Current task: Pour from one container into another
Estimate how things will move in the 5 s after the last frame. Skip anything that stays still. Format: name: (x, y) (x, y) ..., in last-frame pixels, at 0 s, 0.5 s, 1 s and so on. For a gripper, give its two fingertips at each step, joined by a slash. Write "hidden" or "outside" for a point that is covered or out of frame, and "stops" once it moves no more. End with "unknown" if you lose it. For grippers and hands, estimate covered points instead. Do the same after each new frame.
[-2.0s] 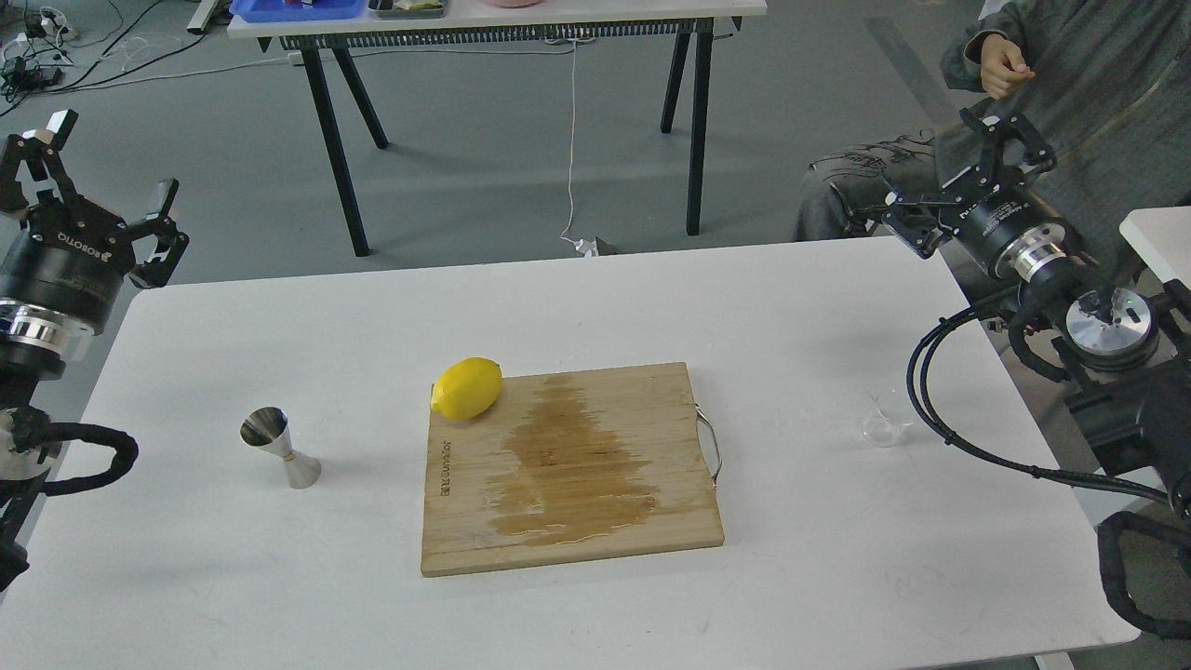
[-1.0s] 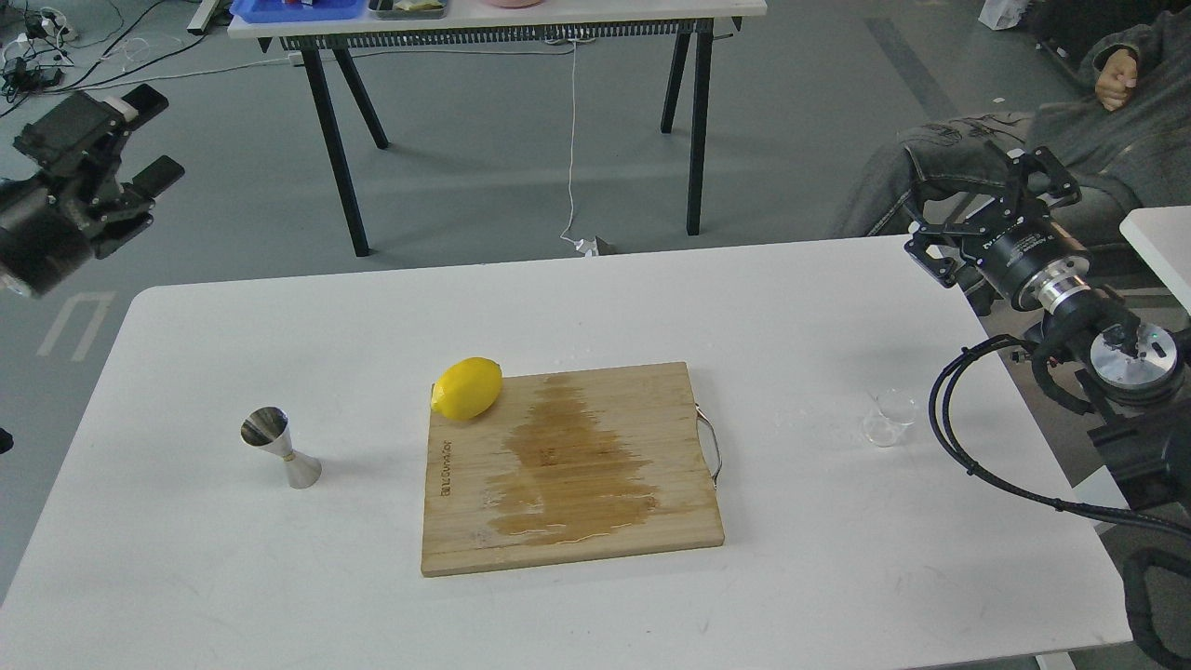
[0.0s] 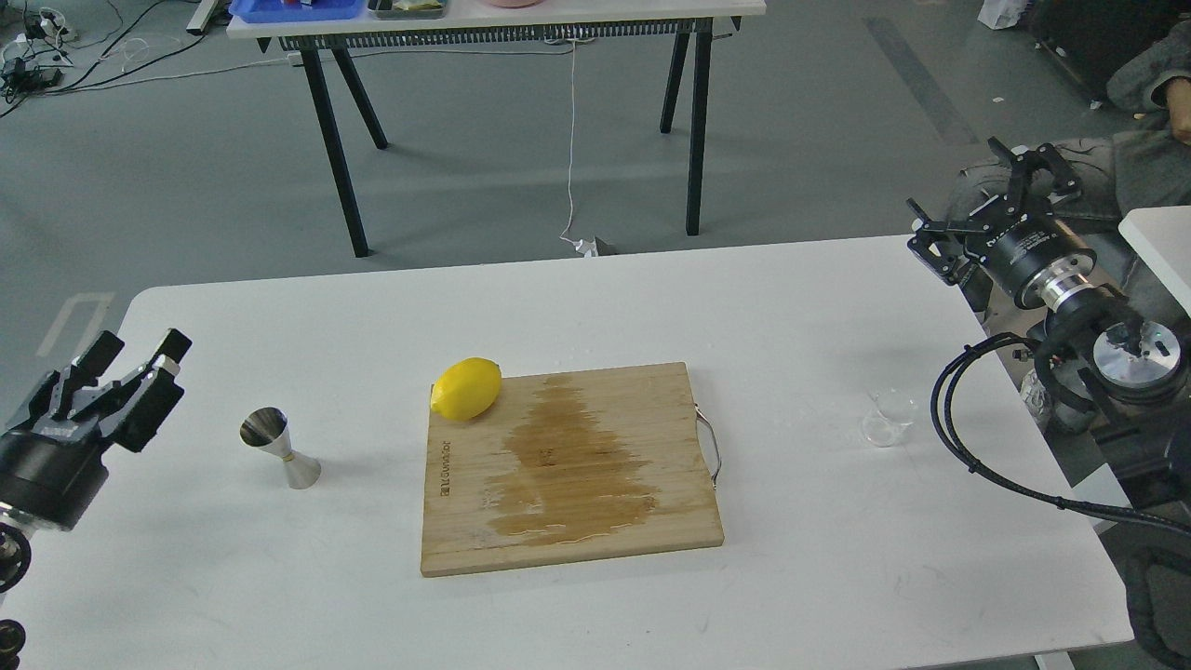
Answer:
steel jigger: (281, 447) (281, 447) (281, 447) (281, 447) (281, 447) (281, 447) (286, 445) (295, 401) (371, 283) (551, 369) (555, 392)
left gripper: (114, 337)/(182, 337) (157, 384)/(224, 383) (200, 432)/(267, 429) (245, 465)/(310, 463) (261, 457)/(326, 452) (271, 448)/(336, 438) (292, 418)/(325, 417) (303, 388)/(326, 389) (384, 263)/(408, 266) (560, 354)/(586, 359) (564, 377)/(590, 385)
right gripper: (908, 199)/(990, 140) (910, 199)/(992, 139) (912, 199)/(994, 138) (917, 197)/(1001, 136) (919, 196)/(1001, 136) (919, 197)/(1003, 136) (921, 197)/(1005, 136) (923, 192)/(1009, 131) (932, 153)/(1021, 96) (910, 129)/(998, 68) (885, 132)/(970, 72)

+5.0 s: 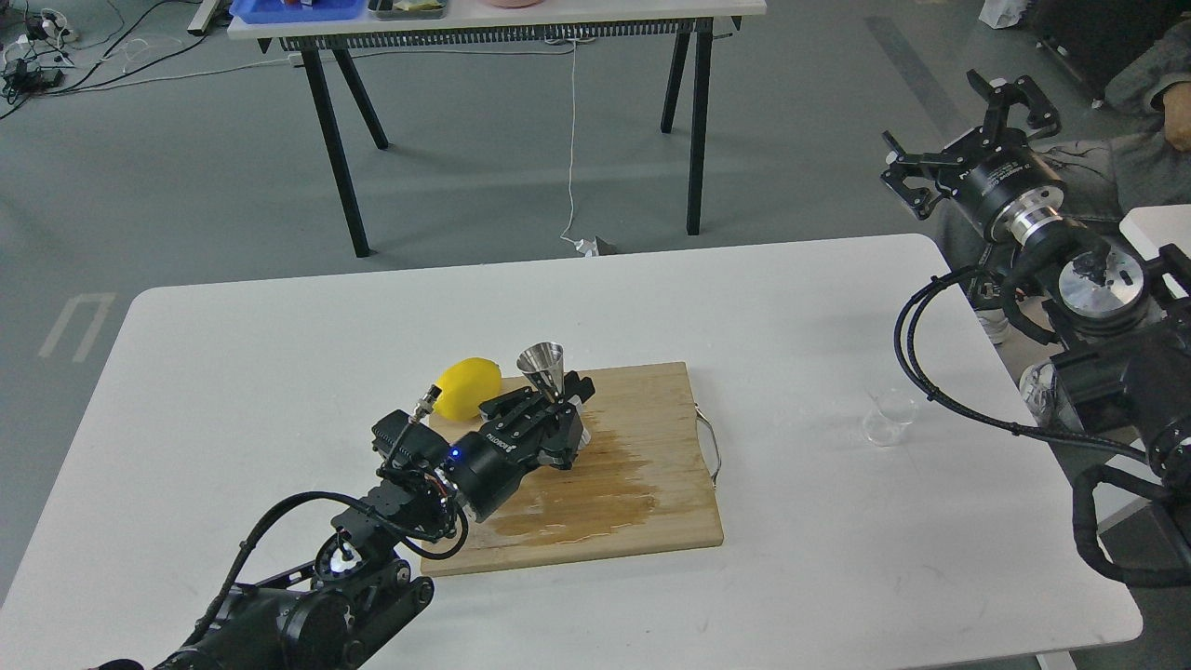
steel jigger: (555, 393) (550, 402) (549, 415) (551, 423) (552, 429) (555, 436) stops
left gripper: (564, 378)/(590, 385) (556, 381)/(586, 388) (546, 383)/(586, 392) (547, 382)/(588, 394) (551, 384)/(590, 400) (549, 395)/(596, 417) (540, 411)/(599, 436) (534, 428)/(598, 448) (529, 431)/(588, 451) (515, 433)/(569, 457) (440, 412)/(491, 427)
right gripper: (884, 132)/(970, 73) (883, 135)/(968, 74) (882, 138)/(968, 77) (882, 141)/(968, 80) (883, 142)/(968, 81) (884, 145)/(968, 85) (884, 151)/(968, 92) (884, 158)/(968, 100) (886, 177)/(968, 119) (897, 188)/(979, 130) (902, 193)/(984, 135)

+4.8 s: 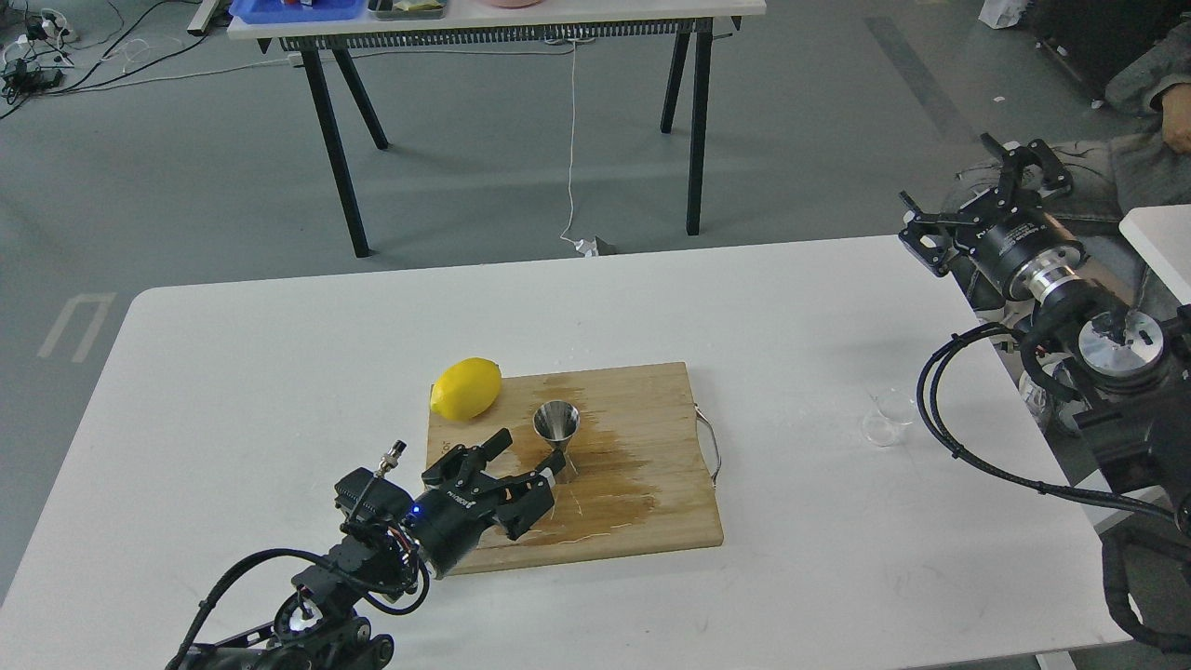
left gripper: (506, 435)/(558, 460) (332, 373)/(382, 374) (235, 288)/(252, 294) (114, 165)/(153, 225) (100, 139)/(145, 214) (124, 138)/(169, 212) (128, 151)/(169, 225) (128, 162)/(169, 233) (132, 167)/(171, 239) (135, 174)/(174, 245) (137, 179)/(176, 250)
right gripper: (901, 192)/(983, 134) (904, 194)/(986, 136) (897, 196)/(981, 139) (869, 189)/(953, 138) (887, 197)/(980, 158) (923, 331)/(1005, 300) (894, 427)/(961, 384) (930, 441)/(1002, 409) (909, 439)/(979, 409) (889, 440)/(956, 412) (864, 436)/(930, 409)

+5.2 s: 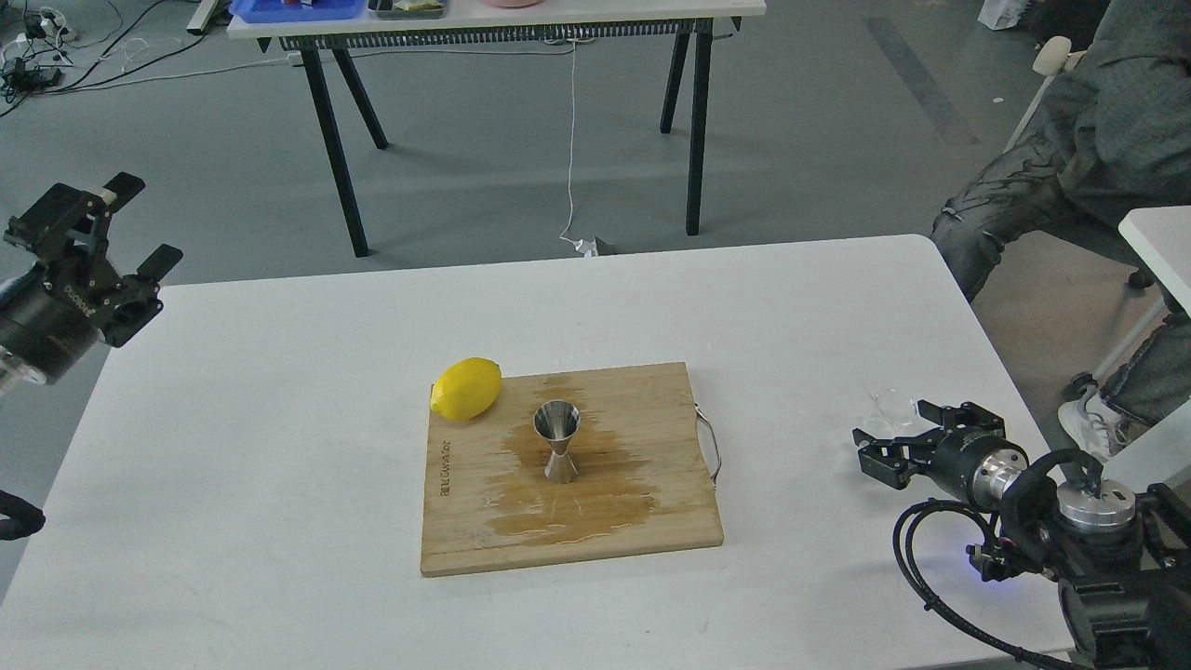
small clear glass beaker: (890, 419) (890, 419) (890, 419) (890, 419) (831, 298) (715, 250) (592, 283) (591, 327) (584, 338) (577, 351) (564, 355)
left gripper: (138, 180)/(177, 251) (139, 184)/(177, 254) (138, 184)/(175, 257) (139, 187)/(176, 258) (150, 191)/(187, 262) (166, 198)/(201, 268) (187, 210)/(219, 279) stops
right gripper: (854, 434)/(919, 406) (856, 426)/(921, 400) (856, 417)/(906, 396) (856, 417)/(911, 403) (797, 305)/(852, 277) (688, 264)/(722, 223) (577, 303)/(572, 254) (586, 343)/(559, 300) (581, 352)/(549, 317) (568, 361)/(537, 337) (548, 358)/(526, 346)

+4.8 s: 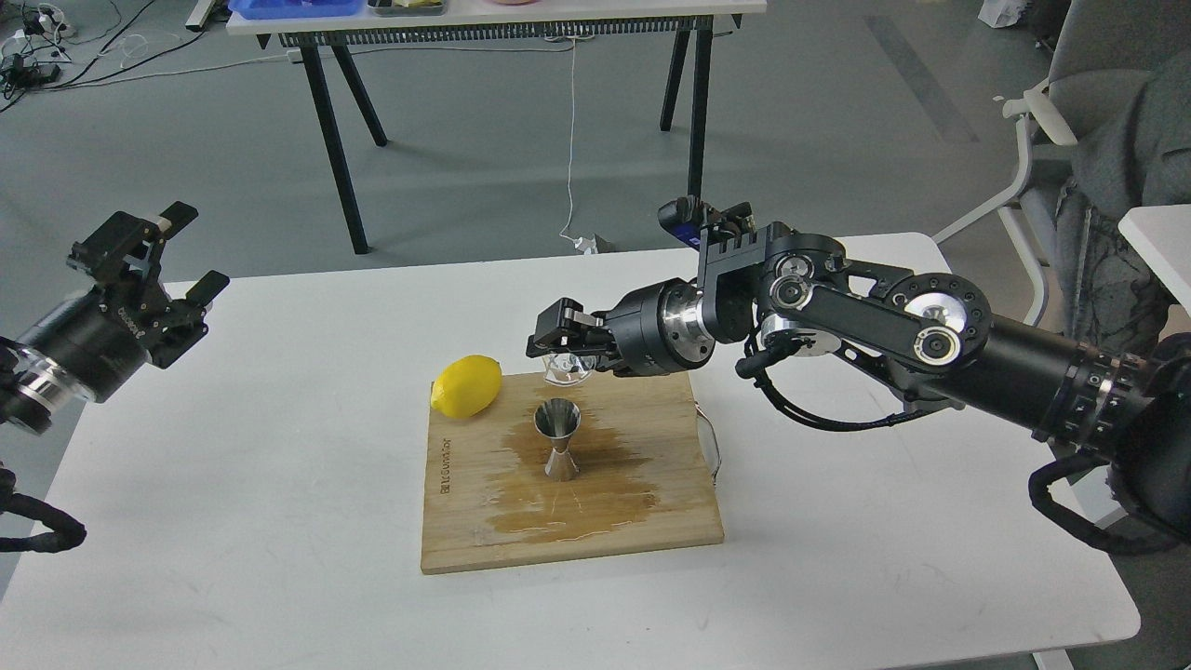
small clear glass beaker: (568, 357) (556, 350) (549, 347) (542, 344) (538, 340) (536, 345) (546, 346) (546, 349) (536, 353) (537, 352) (536, 279)
right gripper: (553, 361)/(528, 346) (538, 350)/(519, 346) (531, 346)/(514, 347) (525, 342)/(510, 348) (520, 338)/(507, 345) (516, 341)/(503, 352) (524, 345)/(513, 357) (524, 351)/(513, 363) (514, 356)/(505, 369) (510, 360)/(520, 373) (511, 277)/(506, 281)

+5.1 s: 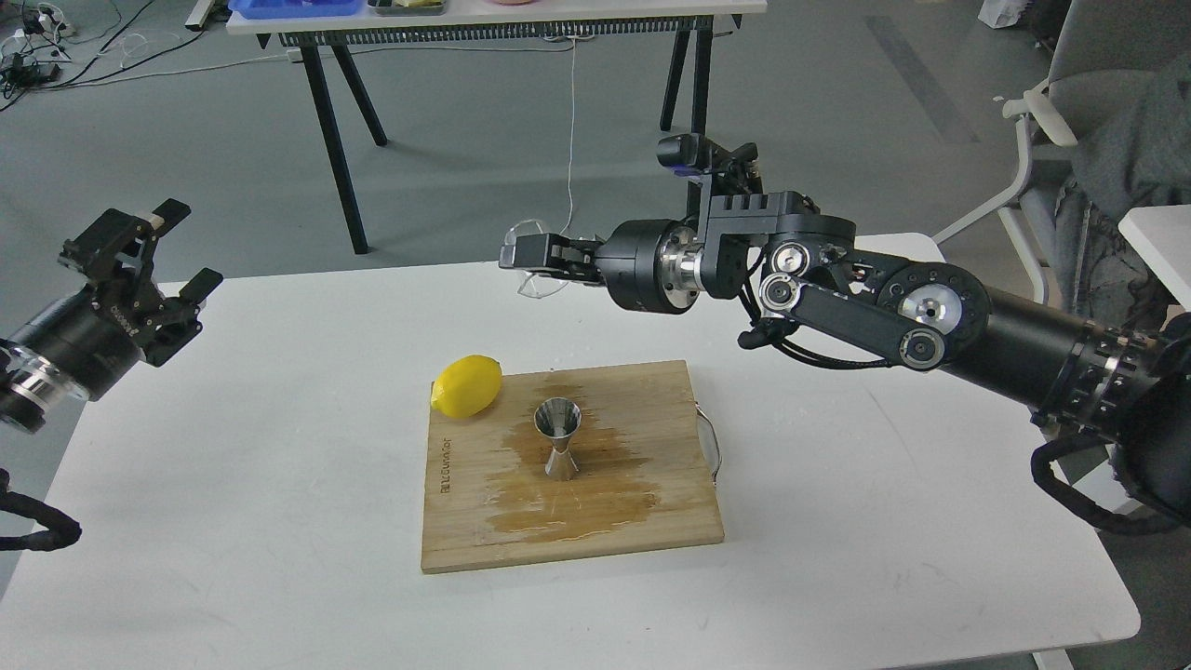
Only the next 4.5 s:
small clear glass beaker: (536, 259) (751, 155) (930, 327) (910, 355) (890, 383) (875, 404) stops
left gripper: (184, 207)/(218, 275) (190, 210)/(223, 279) (195, 212)/(227, 281) (197, 213)/(228, 282) (198, 214)/(230, 282) (199, 214)/(231, 283) (199, 214)/(231, 283) (199, 216)/(231, 285) (208, 220)/(242, 287) (182, 194)/(225, 266)
right gripper: (512, 253)/(501, 255) (731, 186)/(755, 119) (896, 327)/(952, 321) (878, 353)/(934, 348) (859, 379)/(915, 373) (845, 398)/(901, 393) (837, 398)/(893, 387) (825, 376)/(901, 358) (843, 157)/(937, 101) (867, 171)/(951, 104)

